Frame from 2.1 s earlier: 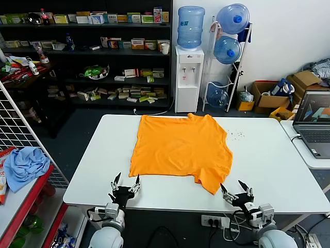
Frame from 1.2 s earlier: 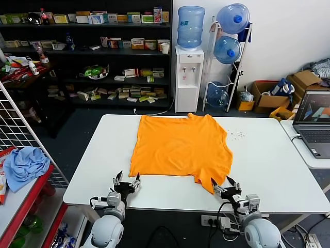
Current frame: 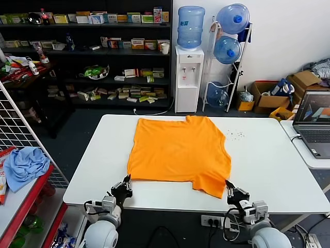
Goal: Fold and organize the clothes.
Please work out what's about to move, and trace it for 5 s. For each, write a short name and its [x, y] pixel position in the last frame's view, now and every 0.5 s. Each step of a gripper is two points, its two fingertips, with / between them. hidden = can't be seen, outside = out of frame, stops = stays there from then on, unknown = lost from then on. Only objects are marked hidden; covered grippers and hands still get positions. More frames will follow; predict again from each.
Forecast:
orange T-shirt: [180, 153] [181, 161] [183, 156] [183, 151] stops
robot's left gripper: [128, 174]/[130, 174] [126, 178]/[128, 178] [128, 165]/[130, 165] [131, 155]/[132, 155] [135, 154]/[136, 154] [127, 164]/[138, 167] [123, 164]/[140, 168] [125, 164]/[137, 165] [129, 168]/[131, 169] stops
robot's right gripper: [229, 183]/[228, 184] [235, 188]/[233, 188] [234, 167]/[232, 168] [230, 151]/[229, 152] [227, 149]/[223, 150] [241, 159]/[227, 162] [242, 169]/[229, 172] [237, 172]/[235, 172] [241, 175]/[239, 175] [239, 169]/[233, 170] [238, 171]/[229, 171]

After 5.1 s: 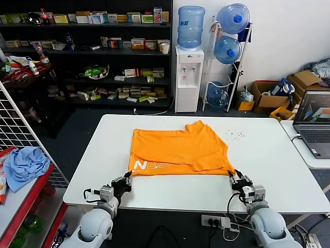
orange T-shirt: [181, 151] [183, 155] [185, 165] [187, 171] [187, 171] [187, 171] [187, 171] [186, 171] [185, 170] [183, 168] [184, 175]
robot's left gripper: [130, 171]/[131, 171] [130, 173]/[132, 174] [130, 183]/[131, 183] [128, 190]/[133, 191] [123, 179]/[139, 185] [127, 154]/[144, 159] [132, 140]/[148, 143] [134, 141]/[148, 144] [138, 145]/[144, 146] [137, 143]/[138, 143] [134, 151]/[135, 151]
robot's right gripper: [236, 171]/[229, 172] [238, 175]/[237, 175] [245, 186]/[243, 186] [255, 190]/[246, 191] [263, 171]/[243, 174] [247, 149]/[230, 151] [233, 140]/[217, 141] [221, 144]/[211, 145] [213, 145]/[211, 145] [218, 140]/[217, 140] [230, 153]/[229, 153]

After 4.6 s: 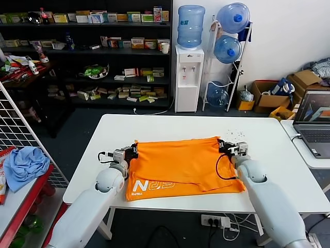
orange T-shirt: [183, 168] [185, 177] [186, 180] [186, 180] [185, 180] [175, 178] [153, 174] [148, 172] [159, 172] [163, 172] [163, 173]
robot's left gripper: [136, 143]/[137, 143] [134, 156]/[135, 157] [132, 168]/[139, 169] [126, 174]/[143, 177] [133, 177]/[141, 177] [132, 173]/[133, 173] [99, 159]/[100, 159] [110, 159]/[111, 159] [150, 160]/[152, 160] [177, 161]/[181, 161] [170, 157]/[184, 156]
robot's right gripper: [220, 140]/[219, 140] [232, 157]/[230, 158] [237, 170]/[230, 172] [242, 174]/[224, 178] [242, 176]/[223, 182] [243, 174]/[224, 179] [244, 166]/[224, 171] [246, 166]/[226, 170] [250, 166]/[230, 170] [249, 165]/[229, 168] [246, 165]/[226, 169]

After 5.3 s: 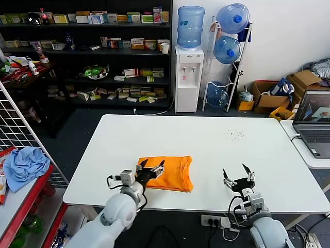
orange T-shirt: [163, 173] [163, 173] [164, 173] [166, 173] [165, 173] [144, 170] [99, 162] [63, 154] [60, 151] [84, 154] [113, 157]
robot's left gripper: [151, 160]/[168, 160] [132, 168]/[148, 170] [133, 169]/[148, 169] [141, 171]/[152, 171] [148, 169]/[151, 169] [134, 166]/[135, 166] [83, 155]/[84, 155] [47, 139]/[49, 140] [47, 135]/[49, 136] [85, 143]/[87, 144] [128, 151]/[129, 151]
robot's right gripper: [245, 165]/[225, 170] [245, 166]/[226, 172] [247, 167]/[227, 173] [248, 166]/[228, 171] [247, 166]/[227, 171] [246, 165]/[226, 170] [242, 160]/[222, 165] [236, 156]/[217, 161] [234, 157]/[215, 162] [238, 160]/[218, 165] [246, 163]/[226, 167]

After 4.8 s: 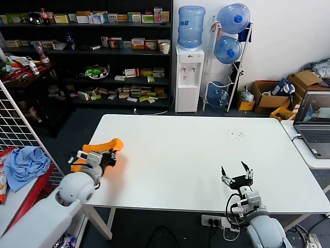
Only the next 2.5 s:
orange T-shirt: [96, 156] [138, 159] [160, 161] [169, 162] stops
robot's left gripper: [110, 147]/[112, 148] [157, 155]/[158, 156] [186, 153]/[190, 154] [182, 145]/[197, 145] [146, 155]/[164, 158] [118, 157]/[137, 162]
robot's right gripper: [243, 162]/[223, 167] [253, 163]/[232, 168] [259, 165]/[237, 169] [254, 165]/[233, 170] [256, 161]/[235, 165] [258, 161]/[237, 164]

